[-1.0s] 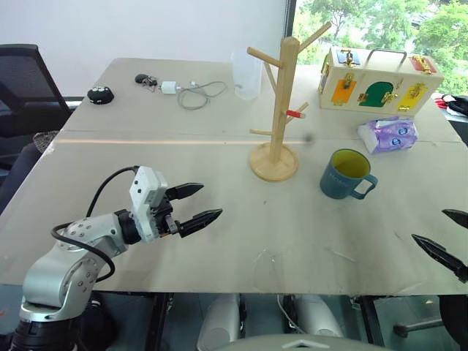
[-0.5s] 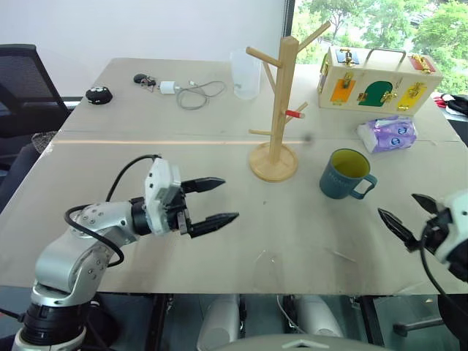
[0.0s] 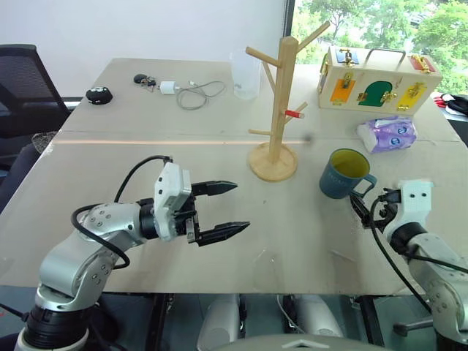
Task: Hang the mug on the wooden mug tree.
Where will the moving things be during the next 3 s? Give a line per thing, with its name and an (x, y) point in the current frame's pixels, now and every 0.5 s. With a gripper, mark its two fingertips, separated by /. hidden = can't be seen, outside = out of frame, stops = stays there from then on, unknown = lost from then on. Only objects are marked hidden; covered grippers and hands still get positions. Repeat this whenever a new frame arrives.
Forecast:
blue mug with yellow interior: (347, 174) (348, 174) (350, 178) (339, 153) (298, 141) (285, 144) (272, 148)
left gripper: (238, 185)/(250, 223) (236, 183)/(250, 221) (234, 181)/(248, 217) (221, 171)/(235, 208) (198, 173)/(214, 206) (189, 174)/(206, 205) (180, 175)/(198, 204)
right gripper: (350, 193)/(383, 189) (355, 190)/(375, 185) (360, 190)/(369, 184) (354, 160)/(359, 154) (309, 136)/(312, 130) (301, 142)/(308, 131) (294, 149)/(304, 132)

